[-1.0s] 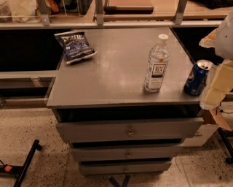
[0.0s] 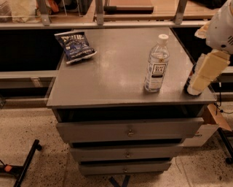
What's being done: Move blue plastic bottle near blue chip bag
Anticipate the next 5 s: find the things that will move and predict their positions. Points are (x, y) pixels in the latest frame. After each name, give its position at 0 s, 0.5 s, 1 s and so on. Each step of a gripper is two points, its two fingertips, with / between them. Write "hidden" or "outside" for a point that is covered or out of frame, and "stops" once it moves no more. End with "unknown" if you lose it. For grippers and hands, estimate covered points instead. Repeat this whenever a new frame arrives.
clear plastic bottle with white cap: (157, 66) (157, 66) (157, 66) (157, 65) (156, 65) (153, 63) (145, 59) (135, 53) (120, 46) (111, 42) (104, 42)
robot gripper with yellow fingers: (193, 92)/(196, 34) (177, 81)/(185, 33) (164, 76)/(172, 38) (154, 71)/(159, 47) (151, 68)/(155, 53) (148, 67)/(151, 53) (141, 63)/(145, 49) (131, 58)/(135, 44) (115, 50)/(119, 38) (106, 47)/(109, 35) (98, 46)/(102, 35)

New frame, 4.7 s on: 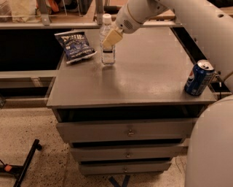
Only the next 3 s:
clear plastic bottle with white cap: (108, 41) (102, 43) (100, 43) stops
robot gripper with yellow fingers: (102, 45)/(106, 34) (96, 46)/(100, 35) (93, 48)/(97, 35) (92, 50)/(96, 35) (91, 52)/(95, 35) (91, 55)/(97, 29) (96, 51)/(102, 27)

